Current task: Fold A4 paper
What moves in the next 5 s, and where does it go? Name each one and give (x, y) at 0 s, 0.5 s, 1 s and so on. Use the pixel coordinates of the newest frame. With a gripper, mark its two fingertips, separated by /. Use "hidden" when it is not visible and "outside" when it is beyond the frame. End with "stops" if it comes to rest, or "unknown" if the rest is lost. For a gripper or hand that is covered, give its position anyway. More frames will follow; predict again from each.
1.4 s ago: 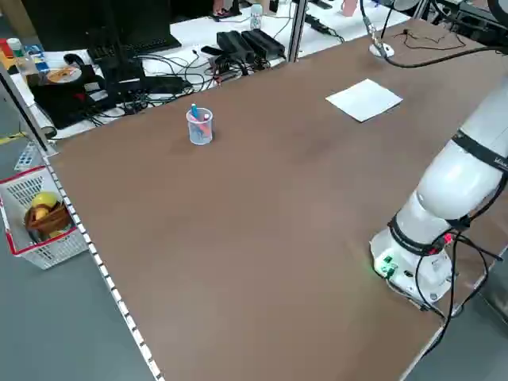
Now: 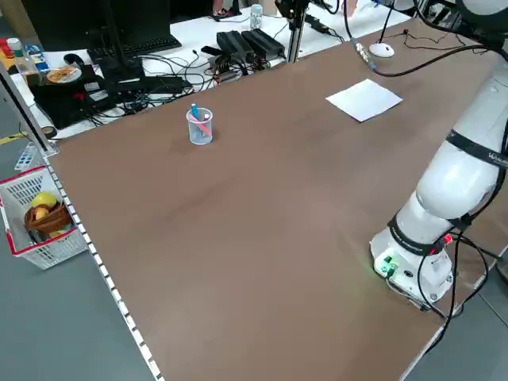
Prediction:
left gripper: (291, 30)/(296, 29) (309, 42)/(313, 41) (326, 54)/(330, 54) (340, 68)/(344, 68) (340, 88)/(343, 88) (337, 93)/(340, 94) (334, 99)/(337, 99) stops
right gripper: outside outside outside outside (410, 71)/(414, 73) (401, 79)/(405, 81) (391, 86)/(395, 88) (387, 87)/(391, 90) (387, 85)/(391, 87) (387, 82)/(390, 84) (386, 79)/(390, 81)

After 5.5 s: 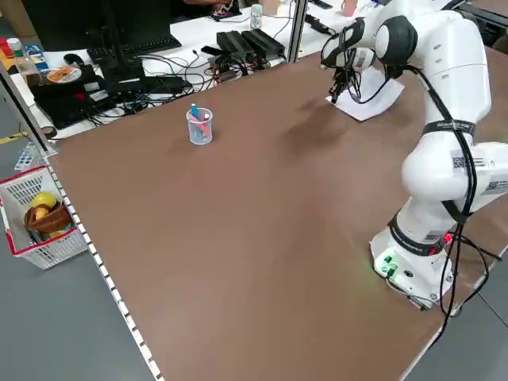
white paper sheet: (366, 94) (364, 94) (363, 94) (361, 94) (358, 96) (356, 99) (355, 101) stops
left gripper: (333, 102)/(336, 103) (333, 102)/(336, 103) (333, 102)/(336, 103) (333, 102)/(336, 103) (333, 102)/(336, 103) (328, 102)/(331, 103) (323, 101)/(326, 102) (317, 100)/(320, 102) (310, 92)/(314, 93) (302, 85)/(306, 86) (293, 80)/(296, 80)
right gripper: (386, 76)/(389, 78) (384, 75)/(387, 77) (382, 73)/(385, 76) (380, 75)/(384, 77) (381, 87)/(385, 89) (380, 94)/(383, 96) (378, 101)/(382, 103) (376, 107)/(380, 109) (372, 107)/(376, 109) (367, 104)/(371, 106) (362, 100)/(366, 102)

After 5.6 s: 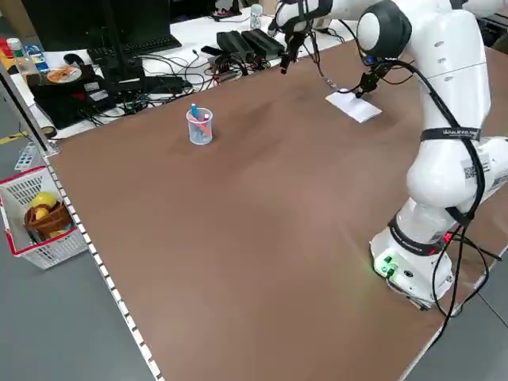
left gripper: (282, 73)/(285, 74) (269, 66)/(272, 67) (256, 58)/(259, 60) (245, 52)/(249, 54) outside outside outside outside outside outside outside
right gripper: (356, 96)/(359, 98) (352, 93)/(356, 95) (349, 90)/(353, 92) (351, 85)/(354, 87) (370, 71)/(373, 72) (389, 56)/(392, 57) outside outside outside outside outside

